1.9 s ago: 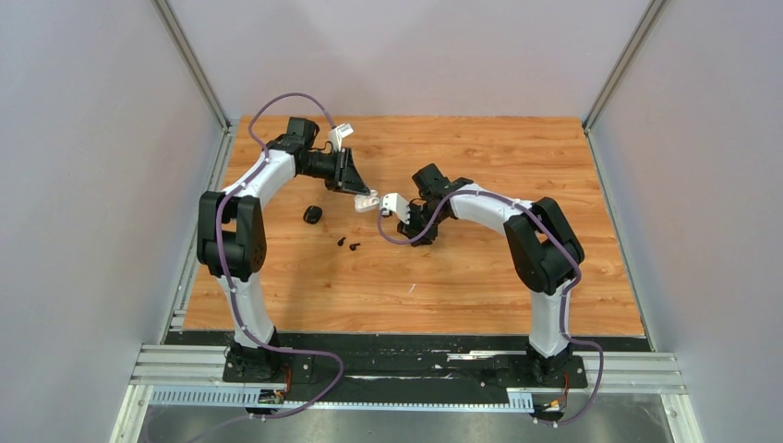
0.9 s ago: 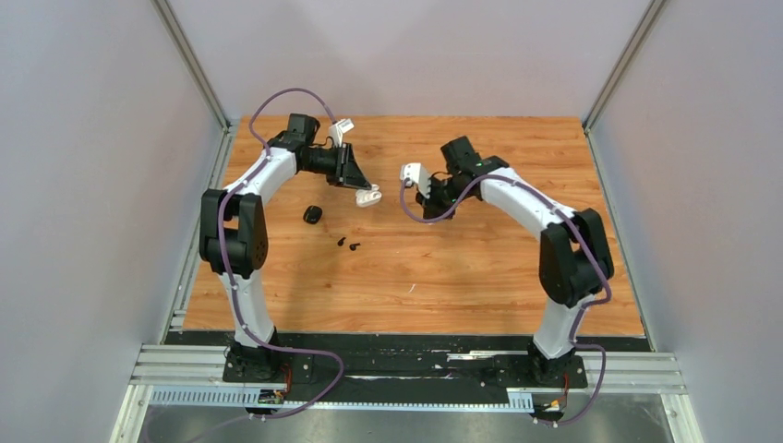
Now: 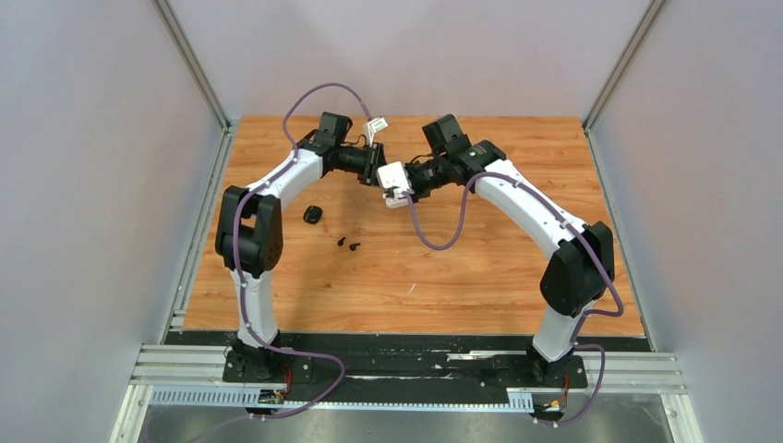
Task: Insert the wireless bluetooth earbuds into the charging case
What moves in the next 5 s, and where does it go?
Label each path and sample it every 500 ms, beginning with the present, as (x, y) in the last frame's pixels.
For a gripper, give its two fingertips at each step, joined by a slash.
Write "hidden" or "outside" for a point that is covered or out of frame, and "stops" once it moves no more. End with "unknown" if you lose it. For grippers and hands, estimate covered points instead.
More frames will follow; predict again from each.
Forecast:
white charging case: (395, 198) (398, 200) (401, 202) hidden hidden hidden hidden hidden hidden (404, 203) (405, 212)
robot's right gripper: (388, 195)/(387, 194) (393, 200)/(393, 199) (396, 202)/(395, 201) (394, 204)/(393, 203) (398, 208)/(397, 206) (398, 209)/(397, 206) (396, 208)/(395, 205) (396, 209)/(393, 202) (396, 208)/(393, 199) (399, 190)/(397, 179) (436, 192)/(441, 179)

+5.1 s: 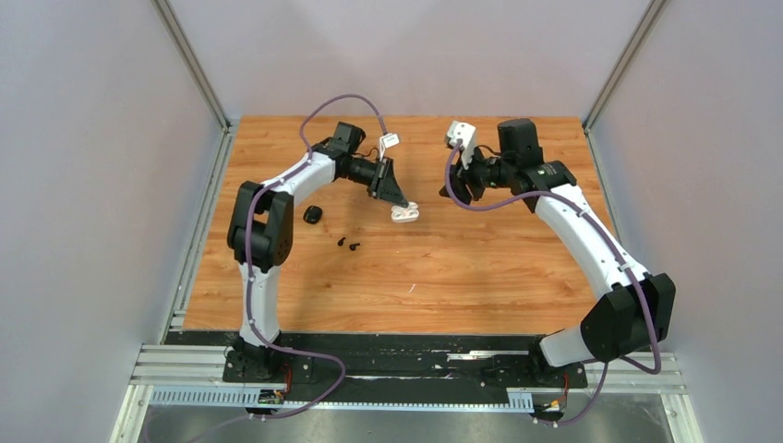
white charging case: (405, 213) (406, 225) (405, 232) (401, 230) (401, 230) (401, 230) (402, 230) (411, 228) (448, 223) (485, 219) (485, 219)
robot's left gripper: (408, 204)/(409, 205) (408, 222)/(410, 222) (406, 226)/(408, 228) (404, 203)/(410, 210) (351, 152)/(365, 158) (332, 177)/(347, 179) (335, 177)/(349, 178) (337, 177)/(350, 178) (336, 178)/(349, 181) (311, 185)/(331, 189) (299, 203)/(319, 207)
robot's right gripper: (441, 192)/(447, 180) (457, 192)/(465, 183) (457, 197)/(465, 188) (455, 201)/(463, 191) (423, 229)/(426, 208) (399, 239)/(398, 217) (402, 237)/(402, 225) (417, 232)/(418, 222) (481, 218)/(483, 207) (479, 217)/(485, 193) (458, 185)/(479, 169)

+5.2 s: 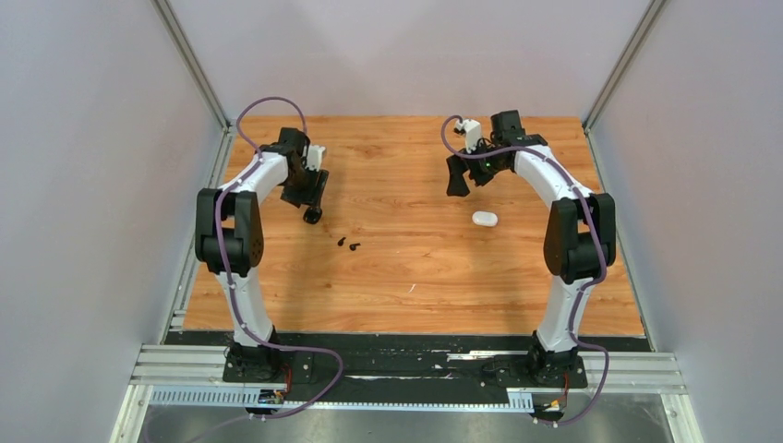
black charging case: (313, 214) (315, 217) (346, 174) (362, 146) (366, 138) (369, 139) (376, 145) (384, 151) (386, 149) (381, 142) (382, 137)
robot's left gripper: (301, 206)/(319, 210) (312, 214)/(324, 218) (342, 182)/(354, 184) (361, 139)/(369, 132) (362, 136)/(369, 126) (362, 137)/(368, 128) (362, 136)/(368, 127) (359, 135)/(369, 124) (357, 143)/(366, 132) (380, 144)/(382, 137) (381, 144)/(382, 141)
robot's right gripper: (449, 193)/(470, 178) (448, 200)/(469, 187) (439, 181)/(455, 167) (381, 149)/(401, 134) (370, 141)/(389, 131) (363, 144)/(377, 136) (362, 139)/(374, 133) (370, 138)/(373, 136) (393, 141)/(395, 135) (382, 147)/(383, 142) (383, 146)/(383, 142)

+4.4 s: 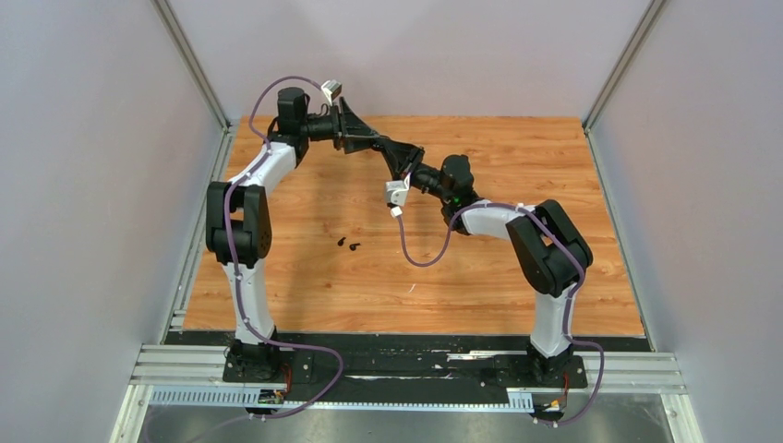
black charging case: (380, 143) (382, 138) (383, 133) (387, 154) (391, 159) (396, 163) (399, 163) (400, 162) (399, 159) stops
robot's left gripper: (377, 144)/(380, 135) (381, 145)/(382, 139) (381, 135)/(382, 134) (385, 153)/(386, 155) (393, 162)/(393, 166) (396, 165)/(397, 169) (394, 158)/(398, 173) (393, 160)/(395, 169) stops
robot's right gripper: (383, 147)/(384, 142) (383, 146)/(383, 141) (389, 161)/(392, 132) (431, 130)/(438, 102) (404, 174)/(405, 160) (402, 170)/(401, 162) (405, 168)/(405, 163) (406, 165)/(406, 161) (405, 161)/(405, 157) (405, 156)/(407, 151) (407, 147)/(410, 142)

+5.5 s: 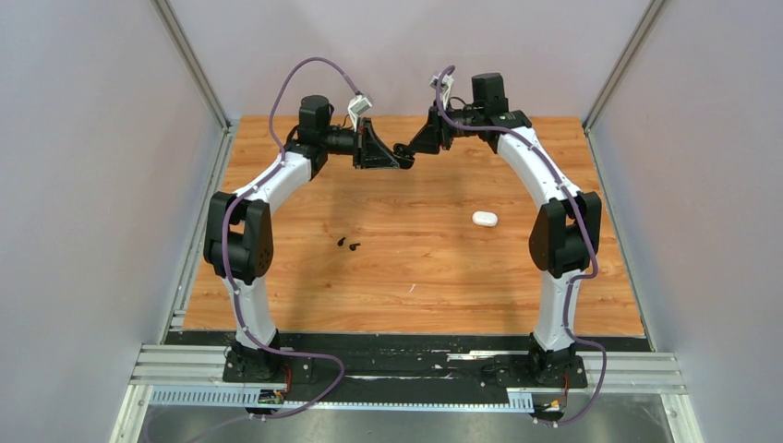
black charging case: (404, 155) (408, 160) (410, 168) (400, 174) (396, 176) (394, 176) (361, 180) (337, 193) (325, 195) (317, 192) (318, 191)
robot's left gripper: (400, 163)/(400, 164) (400, 160)/(401, 163) (389, 150)/(393, 155) (394, 166)/(398, 168) (396, 167)/(397, 168) (393, 168)/(394, 169) (360, 167)/(361, 168) (329, 185)/(331, 186) (317, 192)/(318, 192) (309, 185)/(311, 186) (311, 184)/(312, 185)
robot's right gripper: (409, 148)/(412, 143) (411, 147)/(411, 147) (414, 160)/(414, 158) (399, 166)/(399, 164) (397, 166)/(397, 165) (405, 164)/(406, 154) (413, 167)/(415, 158) (396, 207)/(396, 201) (373, 238)/(370, 231) (362, 243)/(359, 236) (361, 252)/(358, 246)

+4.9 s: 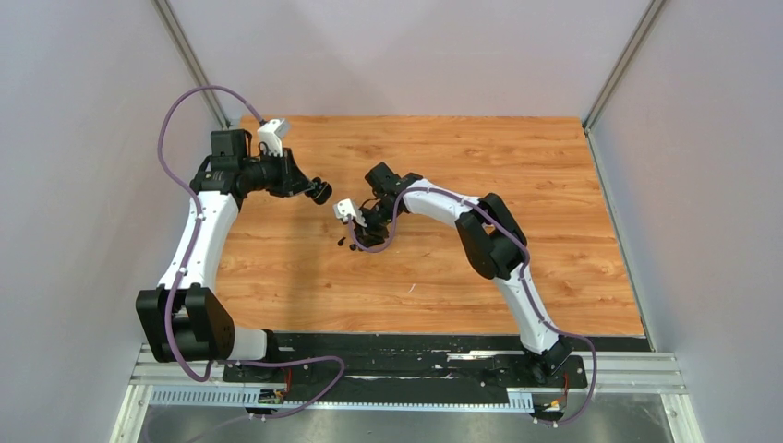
black charging case: (318, 191) (320, 195) (318, 195) (314, 195) (307, 194) (300, 192) (301, 192) (304, 192) stops
black earbud: (341, 241) (341, 241) (341, 241) (341, 241) (341, 241) (341, 241) (341, 241) hidden hidden hidden (421, 235)
robot's left gripper: (310, 184)/(312, 185) (313, 189)/(314, 189) (312, 189)/(313, 190) (309, 189)/(311, 189) (300, 189)/(302, 189) (291, 187)/(293, 187) (291, 187)/(293, 187) stops
robot's right gripper: (361, 250)/(358, 244) (360, 267)/(357, 261) (365, 252)/(364, 245) (356, 244)/(355, 236) (349, 239)/(348, 231) (344, 247)/(342, 238) (341, 247)/(340, 241) (351, 241)/(350, 238) (405, 231)/(407, 229) (408, 244)/(427, 231) (424, 207)/(436, 196)

